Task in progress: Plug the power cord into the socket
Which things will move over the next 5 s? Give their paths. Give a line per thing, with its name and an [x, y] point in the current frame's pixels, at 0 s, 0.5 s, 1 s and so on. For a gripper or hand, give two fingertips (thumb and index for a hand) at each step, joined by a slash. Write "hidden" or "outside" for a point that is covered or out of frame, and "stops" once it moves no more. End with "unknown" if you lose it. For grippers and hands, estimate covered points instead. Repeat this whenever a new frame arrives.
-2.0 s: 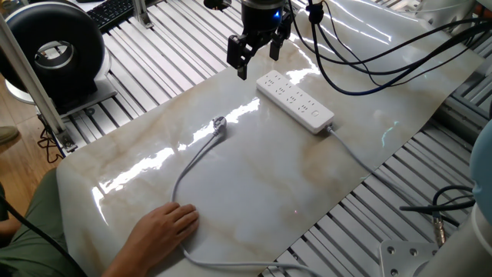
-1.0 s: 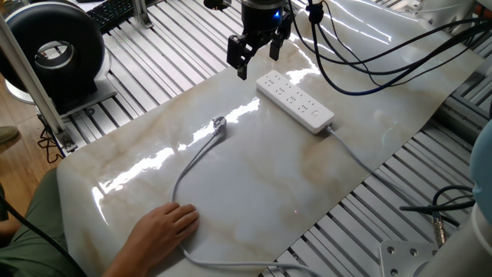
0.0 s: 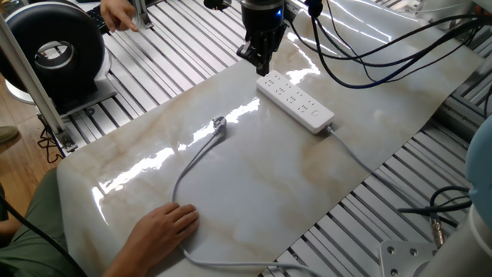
grey power cord plug: [219, 125] [219, 125] [219, 125] [219, 125] [218, 125] [218, 124] [218, 124] [219, 124] [220, 125] [217, 123] [210, 120]
human hand on the right: [156, 211]/[178, 204] [156, 211]/[178, 204] [155, 211]/[177, 203] [158, 208]/[176, 202] [165, 194]/[181, 198] [169, 193]/[180, 195] [172, 193]/[181, 194] [176, 192]/[185, 193] [179, 193]/[188, 194] [173, 192]/[180, 193] [171, 192]/[177, 193]
gripper: [263, 74]/[263, 73] [262, 74]/[262, 73] [261, 74]/[262, 74] [260, 75]/[261, 75] [260, 76]/[261, 76] [261, 76]/[261, 76] [259, 77]/[259, 77] [257, 79]/[258, 79] [254, 83]/[255, 82] [252, 87]/[253, 86] [253, 88]/[253, 87]

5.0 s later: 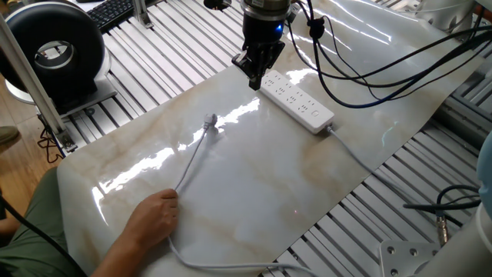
grey power cord plug: [210, 120] [210, 120] [210, 120] [222, 102] [226, 96] stops
human hand on the right: [171, 192]/[177, 193] [171, 191]/[177, 192] [171, 190]/[177, 192] [189, 161]/[195, 164] [193, 154]/[199, 158] stops

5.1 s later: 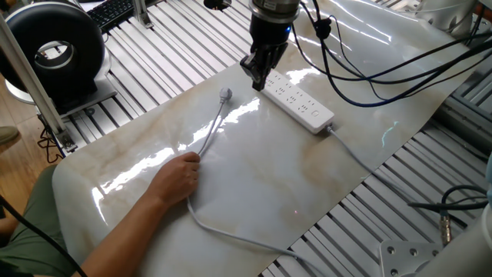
grey power cord plug: [225, 95] [225, 95] [225, 95] [227, 94] [244, 102] [275, 119] [277, 125] [275, 129] stops
human hand on the right: [193, 155]/[199, 158] [193, 155]/[199, 158] [193, 155]/[199, 158] [200, 154]/[207, 157] [212, 160]/[219, 162] [228, 174]/[235, 177] [226, 180]/[233, 184] [220, 185]/[226, 189] [221, 186]/[227, 190] [221, 189]/[227, 193] [220, 192]/[226, 195]
gripper: [255, 90]/[259, 87] [263, 92]/[269, 87] [261, 89]/[268, 81] [249, 87]/[255, 79] [244, 92]/[250, 83] [253, 95]/[256, 87] [234, 101]/[234, 94] [238, 106]/[236, 100] [234, 107]/[231, 101] [236, 110]/[231, 102] [257, 118]/[251, 110]

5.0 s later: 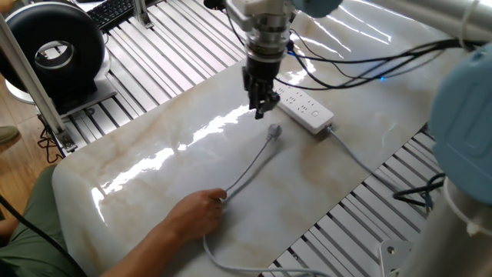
grey power cord plug: [274, 131] [267, 144] [244, 145] [225, 126] [238, 116] [244, 119] [246, 127] [249, 131] [254, 134] stops
human hand on the right: [220, 192]/[226, 195] [205, 202]/[212, 205] [177, 202]/[184, 205] [171, 184]/[179, 186] [194, 174]/[202, 177] [206, 170]/[213, 173] [209, 163]/[216, 166] [209, 161]/[218, 162] stops
gripper: [259, 119]/[253, 111] [255, 117]/[250, 110] [262, 119]/[255, 110] [266, 135]/[262, 127] [266, 138]/[260, 130] [261, 138]/[255, 129] [249, 137]/[242, 127] [261, 143]/[253, 132] [270, 145]/[262, 135] [262, 142]/[255, 132] [259, 139]/[252, 129]

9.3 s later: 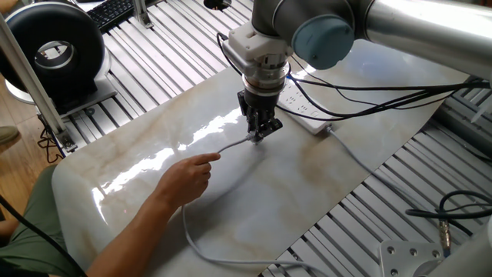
grey power cord plug: [255, 136] [255, 136] [254, 137] [254, 137] [256, 134] [258, 132] [263, 128] stops
white power strip: [294, 102] [294, 102] [294, 102] [294, 102] [294, 102] [294, 102] [292, 104] [282, 117] [271, 126] stops
human hand on the right: [210, 157]/[220, 156] [209, 157]/[219, 156] [208, 156]/[217, 155] [207, 156]/[217, 155] [184, 159]/[194, 161] [171, 169]/[181, 175] [307, 140]/[323, 132] [288, 143]/[311, 124] [274, 152]/[307, 130] [186, 186]/[206, 179] [129, 211]/[146, 202]
gripper: [258, 141]/[251, 133] [256, 137]/[255, 136] [255, 136]/[254, 136] [253, 137]/[253, 137] [254, 135]/[254, 135] [259, 130]/[258, 130] [263, 129]/[263, 129] stops

